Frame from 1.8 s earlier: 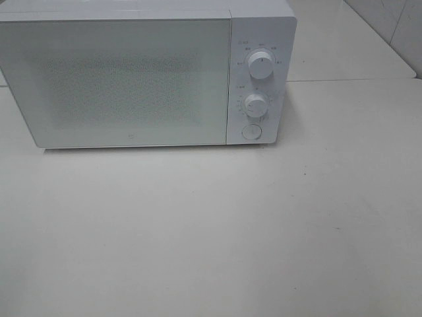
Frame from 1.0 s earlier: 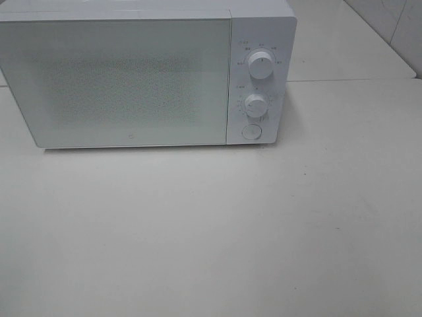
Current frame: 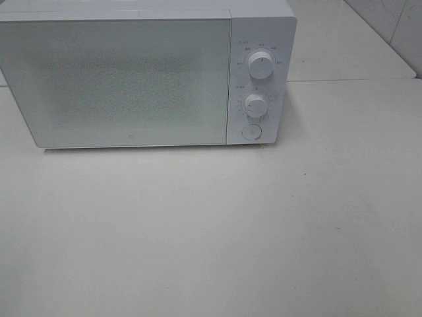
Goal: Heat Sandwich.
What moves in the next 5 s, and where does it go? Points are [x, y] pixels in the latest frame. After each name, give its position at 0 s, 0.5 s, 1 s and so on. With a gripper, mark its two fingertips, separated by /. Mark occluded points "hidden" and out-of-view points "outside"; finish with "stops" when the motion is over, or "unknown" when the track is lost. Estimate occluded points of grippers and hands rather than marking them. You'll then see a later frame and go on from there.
black robot gripper: outside outside outside outside outside outside [404, 52]/[407, 52] [340, 76]/[344, 76] [296, 101]/[300, 101] [268, 122]/[272, 122] [256, 126]/[260, 126]

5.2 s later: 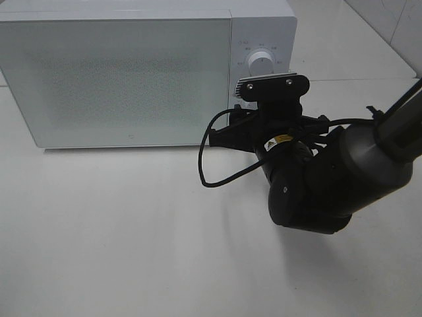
white microwave door: [123, 83] [123, 83] [123, 83] [123, 83] [123, 83] [123, 83] [123, 83] [123, 83] [123, 83] [105, 115] [62, 154]

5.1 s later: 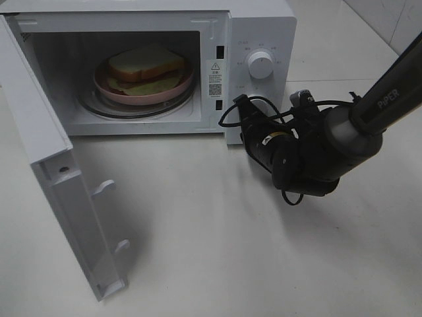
white microwave door: [53, 162] [42, 166] stops
black robot gripper: [250, 129]/[253, 133] [249, 129]/[252, 133] [254, 130]/[257, 134] [277, 124]/[280, 127] [290, 124]/[294, 126] [299, 127]/[303, 129] [302, 132]/[306, 134] [293, 133]/[301, 134] [287, 114]/[297, 112] [290, 118]/[303, 113] [272, 133]/[290, 124]

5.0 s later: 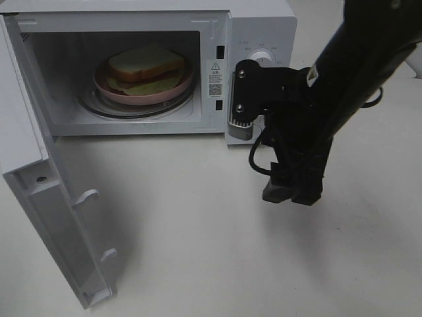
black robot gripper: [272, 133]/[290, 124] [218, 116]/[234, 106] [181, 102]/[196, 91] [161, 101]/[175, 89] [155, 98]/[167, 85] [156, 97]/[168, 83] [154, 95]/[166, 82] [152, 93]/[164, 81] [156, 92]/[165, 81] [157, 91]/[165, 83] [157, 91]/[162, 87]

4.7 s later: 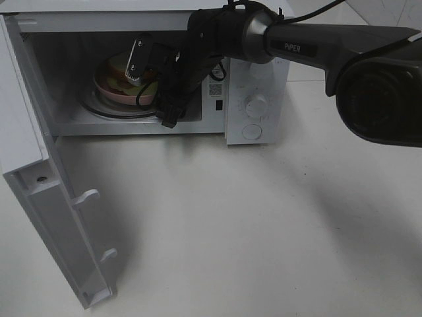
black robot gripper: [157, 91]/[164, 85] [157, 91]/[161, 88] [157, 92]/[161, 88] [156, 94]/[160, 91] [155, 98]/[159, 95] [155, 100]/[159, 97] [158, 98]/[162, 95] [158, 92]/[162, 89] [157, 95]/[161, 91] [157, 97]/[161, 94] [165, 106]/[169, 103]

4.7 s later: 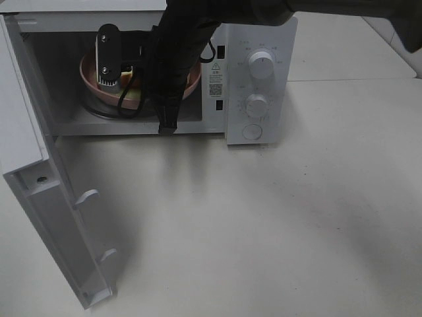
pink plate with sandwich: [140, 75] [149, 88] [157, 101] [165, 114] [178, 137] [191, 159] [261, 174] [320, 172] [404, 153] [421, 162] [421, 182]
black robot gripper: [157, 98]/[161, 94] [170, 112]/[174, 108] [183, 126]/[187, 122] [196, 140]/[200, 135] [219, 160]/[223, 155] [241, 180]/[245, 174] [313, 195]/[317, 189] [349, 201]/[354, 195] [409, 178]/[413, 173] [421, 170]/[421, 165] [421, 183]/[421, 178]

